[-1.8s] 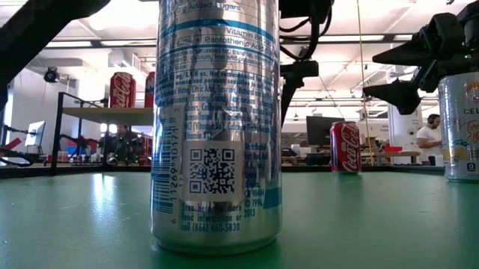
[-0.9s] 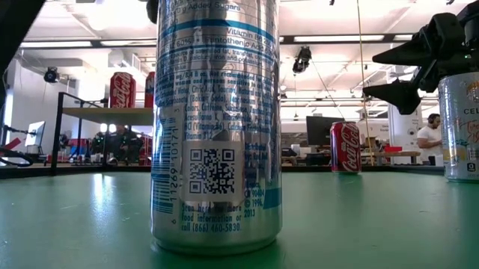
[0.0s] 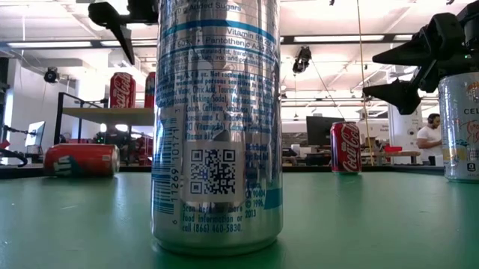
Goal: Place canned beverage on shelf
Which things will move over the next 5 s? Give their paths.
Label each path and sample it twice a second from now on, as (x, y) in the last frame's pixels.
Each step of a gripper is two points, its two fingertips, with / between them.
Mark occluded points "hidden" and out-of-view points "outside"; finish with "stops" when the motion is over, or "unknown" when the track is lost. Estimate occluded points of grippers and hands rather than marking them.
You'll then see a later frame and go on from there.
robot's left gripper: (135, 65)/(165, 65) (117, 79)/(148, 83) (86, 103)/(104, 117) (77, 115)/(84, 130) (83, 125)/(87, 142) (81, 140)/(80, 158) (80, 148)/(77, 167) (76, 148)/(77, 169) (76, 154)/(77, 174) (79, 157)/(78, 175) (78, 158)/(78, 172)

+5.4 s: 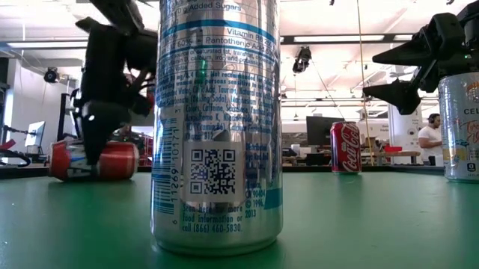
red Fanta strawberry can: (94, 161) (129, 155) (95, 146) (105, 152) (114, 139) (83, 108) (51, 77) (12, 58) (3, 89) (0, 109) (0, 112)
robot's left gripper: (87, 157)/(92, 165) (120, 157)/(148, 153) (87, 143)/(106, 153) (95, 148)/(117, 156) (100, 134)/(119, 139) (66, 102)/(93, 103) (41, 80)/(71, 77) outside outside outside outside

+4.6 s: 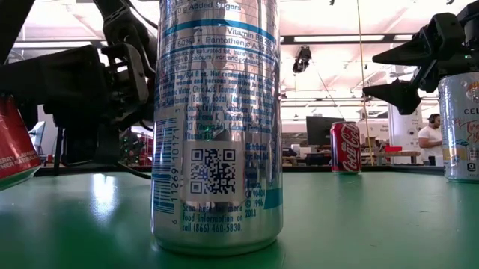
robot's left gripper: outside outside outside/(1, 111) outside/(19, 123) outside/(42, 110) (13, 127)/(78, 104) outside/(79, 69) outside/(76, 5) outside outside/(42, 40) outside/(38, 90)

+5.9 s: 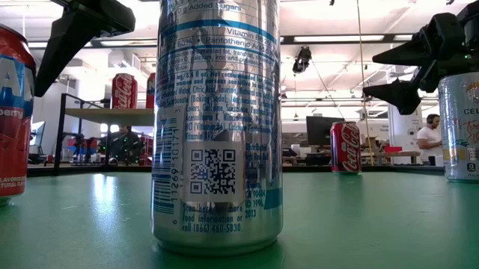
red Fanta strawberry can: (0, 114) (0, 113) (49, 116) (95, 123) (117, 130) (131, 134) (129, 134) (121, 134) (115, 134) (113, 134) (118, 135)
robot's left gripper: outside/(27, 94) outside/(29, 93) outside/(75, 93) (88, 75)/(123, 75) (133, 102)/(155, 101) (124, 123)/(147, 119) (116, 117)/(146, 112) (110, 110)/(153, 106) (77, 97)/(149, 104) (84, 114)/(149, 123) (90, 120)/(138, 126)

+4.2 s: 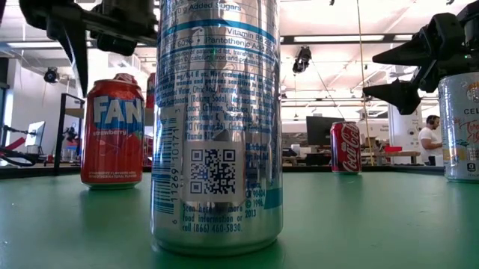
red Fanta strawberry can: (113, 134) (113, 135) (121, 135) (136, 133) (142, 133) (138, 134) stops
robot's left gripper: (89, 99)/(159, 108) (83, 119)/(139, 126) (100, 121)/(147, 125) (115, 119)/(155, 120) (123, 121)/(163, 121) (118, 121)/(161, 121) (116, 122)/(160, 123) (111, 125)/(162, 125) (115, 104)/(178, 100) (101, 111)/(167, 99) (114, 121)/(174, 120)

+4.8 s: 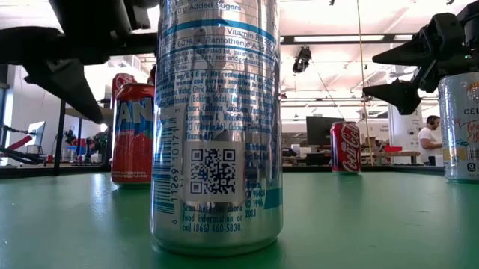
red Fanta strawberry can: (138, 136) (138, 136) (141, 110) (143, 78) (146, 45) (142, 45) (138, 66) (138, 71) (145, 80) (149, 87) (149, 89)
silver and blue energy drink can: (218, 120) (227, 120) stops
robot's left gripper: (106, 121)/(168, 118) (121, 134)/(180, 132) (129, 136)/(171, 134) (130, 111)/(170, 108) (139, 51)/(168, 45) (135, 49)/(159, 48) (127, 67)/(154, 66) (127, 66)/(153, 67) (136, 80)/(161, 82) (140, 85)/(164, 86) (139, 89)/(163, 89)

